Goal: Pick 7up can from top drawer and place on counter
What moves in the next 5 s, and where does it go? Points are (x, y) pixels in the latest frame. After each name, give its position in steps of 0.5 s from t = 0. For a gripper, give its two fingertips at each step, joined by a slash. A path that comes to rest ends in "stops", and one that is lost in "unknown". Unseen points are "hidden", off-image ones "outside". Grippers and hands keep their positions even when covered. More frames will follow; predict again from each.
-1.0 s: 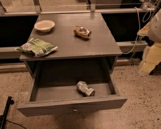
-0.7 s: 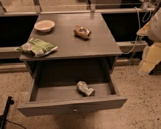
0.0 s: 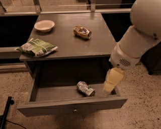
crushed silver-green 7up can: (86, 89) (86, 89) (86, 89) (86, 89) (86, 89) (86, 89) (86, 89) (86, 88) (85, 87) (85, 86) (87, 82)
robot gripper with yellow fingers: (106, 93)/(109, 60) (96, 93)/(106, 64) (91, 91)/(102, 64) (81, 87)/(95, 67) (73, 84)/(87, 68) (76, 87)/(88, 72) (78, 90)/(88, 77) (80, 92)/(88, 81) (81, 93)/(87, 83) (82, 92)/(87, 83) (84, 89)/(89, 79)

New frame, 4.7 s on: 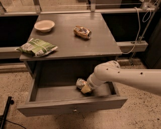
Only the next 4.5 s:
crushed silver-green 7up can: (85, 85) (87, 80) (93, 73) (98, 62) (100, 49) (91, 45) (87, 44) (86, 44) (87, 46) (87, 48)
robot gripper with yellow fingers: (82, 92)/(87, 82) (85, 87)/(90, 77) (91, 80)/(95, 69) (97, 70)/(101, 57) (98, 57)/(102, 45) (90, 53)/(93, 42) (87, 52)/(89, 41) (86, 52)/(89, 41) (86, 54)/(89, 39) (86, 56)/(89, 36)

